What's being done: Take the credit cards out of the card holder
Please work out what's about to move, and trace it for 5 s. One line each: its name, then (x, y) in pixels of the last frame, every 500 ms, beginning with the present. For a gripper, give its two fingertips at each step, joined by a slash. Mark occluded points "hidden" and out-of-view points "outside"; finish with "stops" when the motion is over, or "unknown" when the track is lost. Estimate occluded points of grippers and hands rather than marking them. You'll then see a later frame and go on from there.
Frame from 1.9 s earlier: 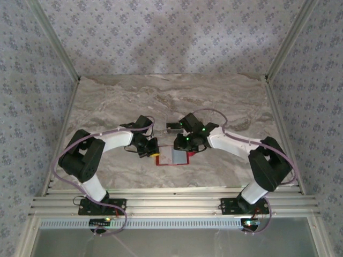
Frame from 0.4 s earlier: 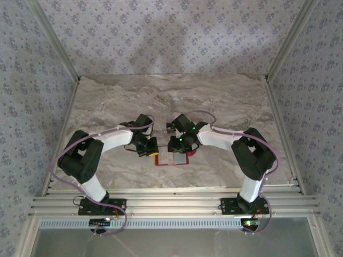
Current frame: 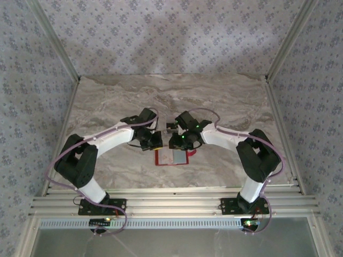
pale pink credit card: (166, 155) (166, 155) (166, 155) (166, 155) (167, 155) (171, 153) (179, 148) (181, 135) (179, 121) (177, 118) (176, 119)
robot's left gripper: (160, 147)/(161, 147) (161, 155)/(161, 155) (161, 155)/(161, 155) (161, 155)/(161, 155) (161, 155)/(161, 155) (161, 154)/(161, 154) (158, 153)/(160, 153) (154, 147)/(156, 146) (147, 154)/(150, 153) stops
robot's right gripper: (171, 147)/(174, 148) (170, 150)/(173, 150) (170, 152)/(174, 153) (170, 153)/(173, 153) (171, 153)/(172, 153) (175, 151)/(175, 151) (181, 147)/(181, 147) (185, 133)/(185, 132) (185, 122)/(185, 122) (179, 115)/(179, 115) (177, 115)/(177, 115)

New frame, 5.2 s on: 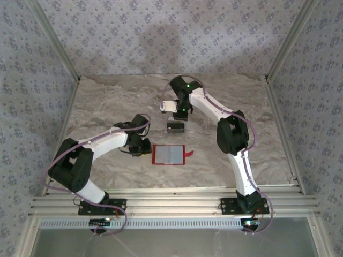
robot's left gripper: (146, 154)/(149, 153) (146, 154)/(149, 153) (149, 155)/(152, 155) (153, 158)/(155, 157) (151, 154)/(153, 153) (140, 148)/(142, 147) (140, 151)/(142, 150) (141, 150)/(143, 149) (148, 153)/(150, 152) (156, 152)/(156, 152) (156, 153)/(157, 153)
robot's right gripper: (177, 118)/(177, 118) (177, 116)/(177, 113) (175, 111)/(176, 108) (176, 120)/(179, 117) (177, 126)/(181, 125) (166, 148)/(170, 148) (154, 152)/(158, 152) (155, 155)/(160, 155) (161, 155)/(165, 155) (163, 156)/(167, 156) (172, 153)/(177, 153)

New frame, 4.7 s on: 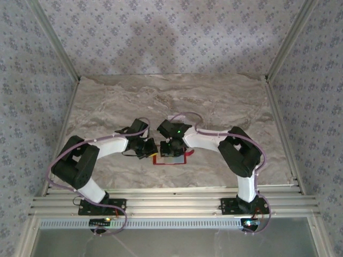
robot's right gripper: (164, 155)/(168, 155) (178, 152)/(183, 152) (184, 150)/(189, 150) (167, 150)/(170, 151) (166, 152)/(168, 152) (166, 153)/(167, 153) (170, 152)/(170, 152) stops

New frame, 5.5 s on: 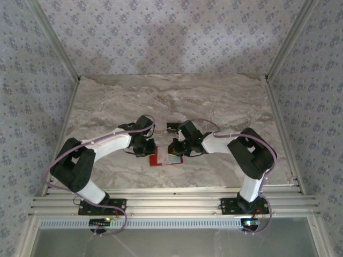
robot's left gripper: (151, 154)/(153, 153) (147, 159)/(148, 158) (148, 158)/(148, 158) (149, 158)/(149, 158) (150, 153)/(150, 153) (153, 155)/(153, 155) stops
robot's right gripper: (168, 153)/(168, 153) (165, 153)/(165, 153) (163, 153)/(164, 153) (161, 151)/(162, 152) (160, 151)/(163, 153) (160, 151)/(163, 153) (157, 152)/(161, 154) (158, 153)/(160, 154) (161, 153)/(162, 153) (161, 154)/(162, 154) (167, 152)/(167, 152)

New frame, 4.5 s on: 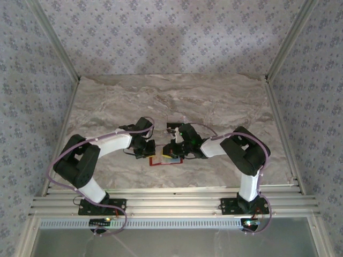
pale pink credit card: (159, 155) (163, 153) (171, 150) (180, 140) (181, 129) (177, 118) stops
robot's left gripper: (152, 155)/(153, 155) (152, 155)/(152, 155) (151, 155)/(153, 154) (150, 146)/(152, 146) (143, 148)/(146, 147) (140, 150)/(144, 149) (138, 150)/(142, 148) (136, 150)/(140, 149) (135, 150)/(139, 149) (131, 150)/(140, 147) (109, 140)/(128, 137)
robot's right gripper: (161, 154)/(162, 154) (166, 152)/(167, 152) (174, 149)/(174, 149) (181, 138)/(181, 138) (185, 131)/(185, 130) (180, 117)/(180, 117) (177, 116)/(177, 116) (178, 120)/(178, 120) (178, 117)/(178, 113) (184, 110)/(186, 99) (208, 122)/(222, 110)

